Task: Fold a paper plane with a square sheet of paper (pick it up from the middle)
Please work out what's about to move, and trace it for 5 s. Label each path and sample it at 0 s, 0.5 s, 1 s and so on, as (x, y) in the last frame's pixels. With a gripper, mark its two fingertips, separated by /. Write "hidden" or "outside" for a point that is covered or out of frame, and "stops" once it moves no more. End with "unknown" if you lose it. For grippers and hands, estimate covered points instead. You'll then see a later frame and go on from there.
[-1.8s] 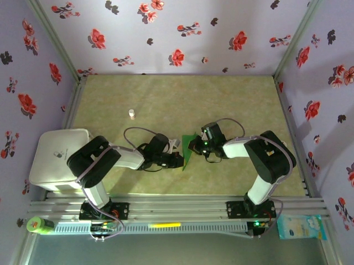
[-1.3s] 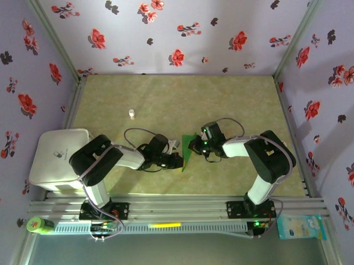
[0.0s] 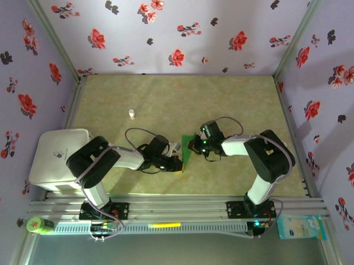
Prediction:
robot's left gripper: (184, 169)/(184, 169) (183, 170)/(183, 170) (180, 165)/(182, 165) (190, 156)/(191, 156) (191, 158)/(191, 158) (189, 161)/(189, 161) (186, 165)/(186, 165) (184, 170)/(184, 170) (179, 173)/(179, 173) (189, 155)/(189, 155) (186, 157)/(186, 157)

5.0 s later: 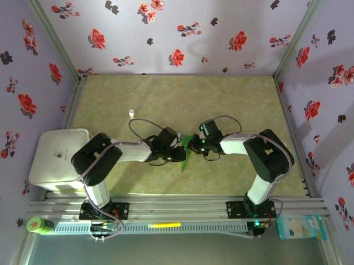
robot's left gripper: (186, 157)/(186, 157) (184, 158)/(184, 158) (183, 162)/(183, 162) (183, 162)/(183, 162) (183, 162)/(183, 162) (183, 162)/(183, 162) (183, 162)/(183, 162) (183, 162)/(183, 162) (181, 164)/(181, 164) (188, 156)/(188, 156) (190, 159)/(190, 159)
robot's right gripper: (188, 148)/(189, 148) (191, 146)/(192, 147) (194, 148)/(194, 148) (189, 148)/(189, 148) (191, 148)/(191, 148) (197, 142)/(197, 143) (204, 136)/(205, 136) (191, 142)/(191, 142) (192, 148)/(192, 148) stops

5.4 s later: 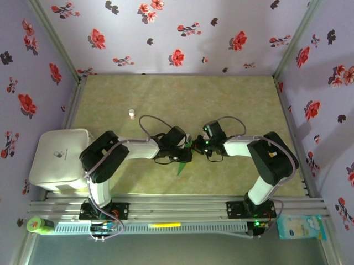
robot's left gripper: (191, 159)/(191, 159) (186, 163)/(186, 163) (178, 171)/(178, 171) (172, 177)/(172, 177) (184, 153)/(184, 153) (183, 158)/(183, 158) stops
robot's right gripper: (192, 148)/(192, 148) (192, 148)/(192, 148) (192, 148)/(192, 148) (192, 148)/(192, 148) (192, 147)/(192, 147) (192, 147)/(192, 147) (197, 140)/(198, 141) (196, 145)/(196, 145) (196, 141)/(196, 141) (190, 154)/(190, 155) (200, 145)/(200, 145)

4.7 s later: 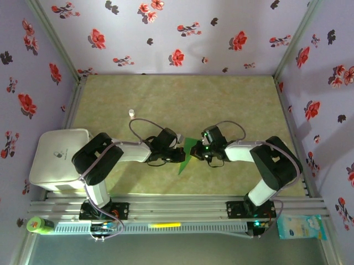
green folded paper: (189, 151) (188, 152) (184, 155) (184, 155) (184, 155) (184, 155) (185, 155) (184, 154) (176, 153) (169, 152) (166, 151)
robot's left gripper: (185, 159)/(185, 159) (184, 159)/(184, 159) (172, 153)/(174, 153) (173, 162)/(175, 161) (175, 162)/(178, 162) (177, 162)/(180, 162) (180, 162)/(183, 161) (182, 164)/(184, 163) (178, 158)/(178, 158) (167, 153)/(167, 153) (166, 156)/(166, 156)
robot's right gripper: (191, 154)/(191, 154) (200, 142)/(201, 142) (196, 150)/(198, 151) (196, 151)/(197, 152) (195, 152)/(197, 153) (193, 154)/(195, 156) (193, 155)/(194, 155) (193, 155)/(194, 156) (192, 153)/(194, 154) (193, 151)/(195, 152) (188, 147)/(190, 149)

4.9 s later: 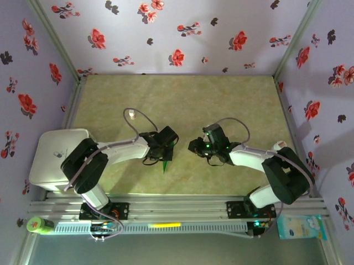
green folded paper: (166, 151) (166, 151) (168, 151) (173, 147) (177, 142) stops
robot's left gripper: (166, 156)/(166, 156) (165, 157)/(167, 157) (165, 158)/(167, 158) (169, 156)/(172, 156) (172, 148)/(178, 148) (173, 147)/(179, 147) (175, 145)/(181, 145) (175, 137)/(182, 136) (126, 129)/(144, 126) (91, 132)/(111, 127) (97, 123)/(117, 121)
robot's right gripper: (189, 147)/(191, 149) (187, 148)/(189, 149) (187, 148)/(189, 149) (190, 148)/(192, 149) (203, 143)/(205, 144) (205, 145)/(207, 146) (205, 144)/(208, 146) (211, 142)/(215, 144) (235, 122)/(249, 125) (235, 124)/(249, 125) (237, 123)/(256, 126)

